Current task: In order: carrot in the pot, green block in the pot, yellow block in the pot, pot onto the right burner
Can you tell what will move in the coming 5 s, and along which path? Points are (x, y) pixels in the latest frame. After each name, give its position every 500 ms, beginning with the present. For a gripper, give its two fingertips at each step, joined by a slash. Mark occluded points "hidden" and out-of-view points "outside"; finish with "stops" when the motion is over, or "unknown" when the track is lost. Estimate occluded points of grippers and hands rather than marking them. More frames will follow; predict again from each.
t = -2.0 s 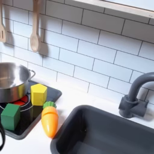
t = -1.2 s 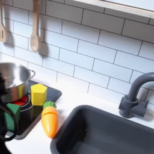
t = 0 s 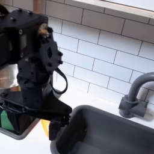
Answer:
orange toy carrot: (50, 120) (50, 120) (50, 120) (50, 120) (50, 120) (50, 120) (50, 120) (48, 120) (45, 119) (45, 110) (41, 95)
gripper: (26, 128)/(54, 134) (25, 121)/(52, 126) (24, 118)/(48, 121) (32, 115)/(55, 118) (39, 116)/(62, 117) (41, 117)/(63, 117) (38, 120)/(60, 119) (34, 127)/(55, 127) (38, 126)/(51, 126) (38, 121)/(52, 120) (37, 103)/(51, 103)

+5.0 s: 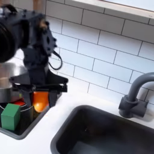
orange toy carrot: (41, 95) (21, 83) (1, 71) (0, 64) hidden hidden hidden (0, 72) (0, 77) hidden (8, 85)
gripper: (37, 103)/(51, 103) (15, 90)/(29, 89) outside/(10, 78) outside/(5, 70) outside/(1, 65) outside outside/(3, 66) outside/(5, 78) outside/(4, 81) outside/(3, 76) outside/(6, 73)

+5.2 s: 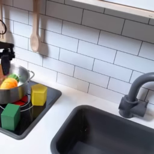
gripper: outside/(6, 71) outside/(17, 78) outside/(23, 88) outside/(23, 98) outside/(13, 105) outside/(12, 111) outside/(13, 113) outside/(16, 117) outside/(20, 120) outside/(21, 123) (3, 122)/(16, 124)

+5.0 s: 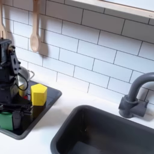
orange toy carrot: hidden hidden (5, 85) (5, 85) (5, 85) (5, 85) (5, 85) (5, 85) (5, 85) (10, 85) (14, 85)
green block: (8, 117) (9, 115) (1, 103) hidden hidden (1, 69) (0, 65) hidden hidden hidden (1, 90)
gripper: (3, 122)/(16, 124) (6, 123)/(17, 124) outside/(9, 110) outside/(3, 100) outside outside/(7, 74) outside/(8, 70) outside outside outside/(0, 80) outside/(8, 74)

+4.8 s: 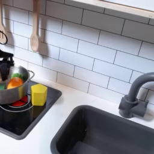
gripper: outside/(4, 76) outside/(17, 68) (5, 67)/(26, 69) (16, 71)/(38, 72) (21, 79)/(42, 82) (18, 96)/(39, 98) (16, 95)/(37, 97) (14, 94)/(36, 96) (14, 93)/(36, 95) (14, 96)/(37, 98) (18, 96)/(41, 98)

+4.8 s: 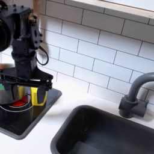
orange toy carrot: (13, 85) (13, 85) (13, 85) (13, 85) (13, 85) (13, 85) (13, 84) (11, 84) (9, 83) (10, 82) (10, 82)
steel pot: (6, 83) (6, 83) (6, 83) (6, 83) (6, 83) (6, 83) (5, 83) (4, 83) (3, 82) stops
gripper: (17, 96)/(39, 98) (20, 98)/(42, 100) (25, 98)/(46, 100) (28, 95)/(48, 97) (30, 95)/(50, 97) (31, 95)/(51, 96) (33, 94)/(51, 95) (30, 93)/(49, 94) (29, 93)/(48, 93) (31, 95)/(45, 95) (32, 95)/(45, 95)

